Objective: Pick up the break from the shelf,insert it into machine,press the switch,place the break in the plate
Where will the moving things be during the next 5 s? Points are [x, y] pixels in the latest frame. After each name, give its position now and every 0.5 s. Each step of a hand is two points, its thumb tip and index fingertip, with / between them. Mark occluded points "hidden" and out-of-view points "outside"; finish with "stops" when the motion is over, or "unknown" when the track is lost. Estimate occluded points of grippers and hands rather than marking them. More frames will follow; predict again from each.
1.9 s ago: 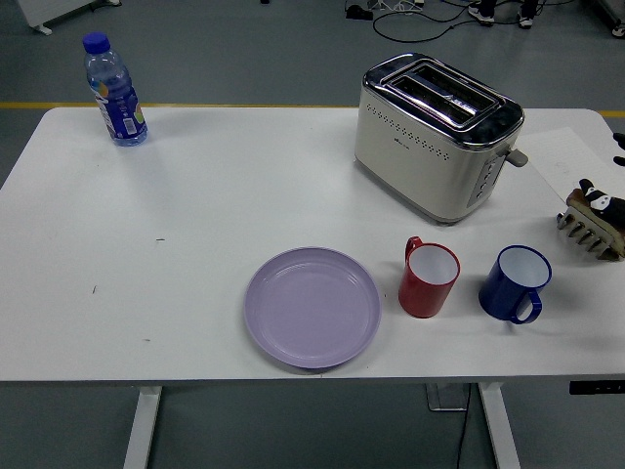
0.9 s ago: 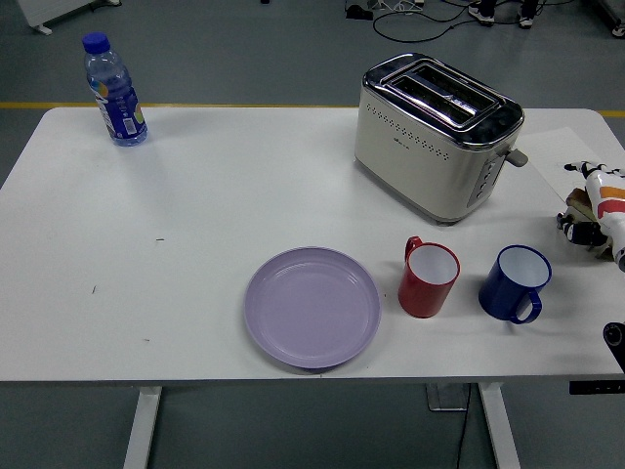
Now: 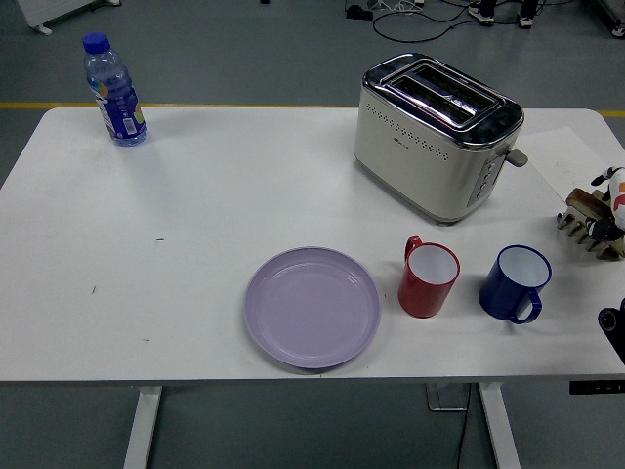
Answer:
slice of bread: [596, 223] [596, 221] [602, 199] [613, 143] [594, 72] [525, 37] [466, 39] [449, 54] [448, 71] [436, 95] [426, 105]
five-fingered robot hand: [588, 221]/[592, 184] [591, 215]/[592, 191] [609, 182]/[611, 161] [622, 120]/[623, 100] [604, 43]/[607, 27] [537, 5]/[543, 0] [476, 9]/[484, 0] [457, 26]/[462, 7] [455, 45]/[456, 21] [453, 62]/[457, 14] [462, 58]/[478, 1]

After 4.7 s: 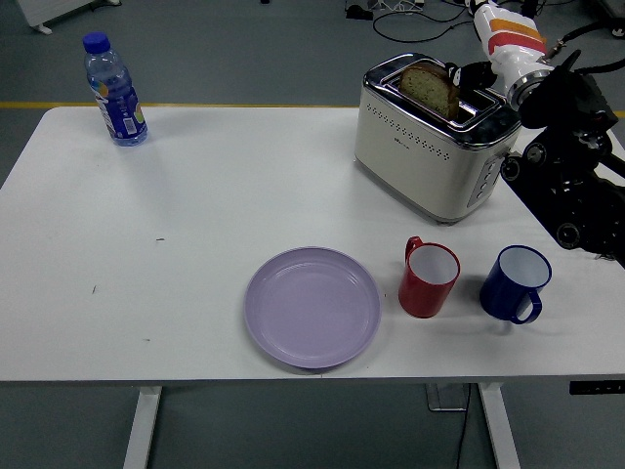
slice of bread: [426, 105] [426, 105] [426, 105] [426, 105] [426, 105] [426, 105] [426, 105] [425, 115] [425, 117] [425, 109] [425, 107]
gray toaster lever: hidden [517, 158] [517, 158] [517, 158] [517, 158] [517, 158] [517, 159] [510, 171] [509, 174] [513, 165] [514, 163]
five-fingered robot hand: [449, 66]/[457, 3] [471, 52]/[491, 0] [553, 35]/[550, 8] [575, 103]/[567, 85] [542, 149]/[532, 133] [532, 161]/[519, 148] [527, 171]/[515, 158] [520, 183]/[509, 171] [522, 185]/[512, 173] [544, 150]/[535, 135] [538, 115]/[538, 77]

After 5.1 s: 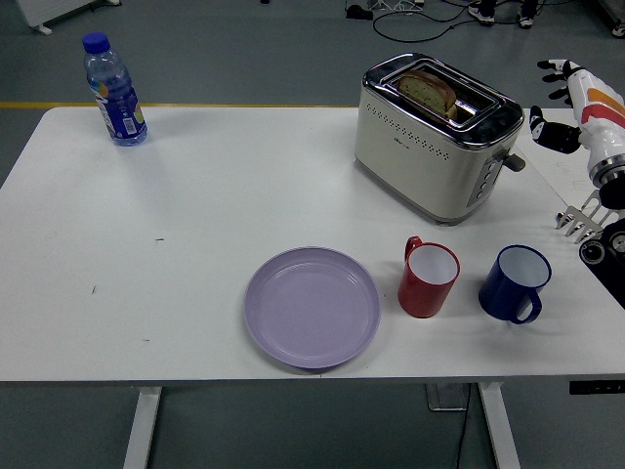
slice of bread: [425, 107] [425, 107] [425, 107] [425, 107] [425, 107] [425, 107] [425, 105] [425, 98] [423, 81] [428, 40] [402, 32]
five-fingered robot hand: [535, 108]/[538, 64] [461, 100]/[482, 28] [405, 90]/[420, 27] [410, 98]/[418, 45] [418, 102]/[420, 60] [424, 100]/[428, 67] [422, 94]/[425, 63] [424, 77]/[424, 55] [423, 51]/[422, 35] [436, 2]/[436, 0] [416, 0]/[412, 0]

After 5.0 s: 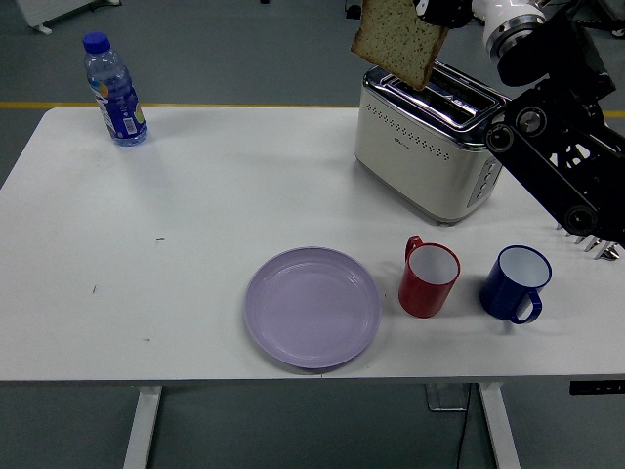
slice of bread: [402, 32] [328, 144] [306, 262] [294, 293] [299, 289] [300, 289] [303, 292] stops
five-fingered robot hand: [416, 0]/[412, 0] [338, 102]/[335, 81] [308, 222]/[303, 204] [298, 254]/[294, 236] [305, 252]/[301, 234] [303, 252]/[297, 226] [297, 240]/[290, 191] [294, 102]/[282, 58] [477, 14]/[486, 5] outside outside

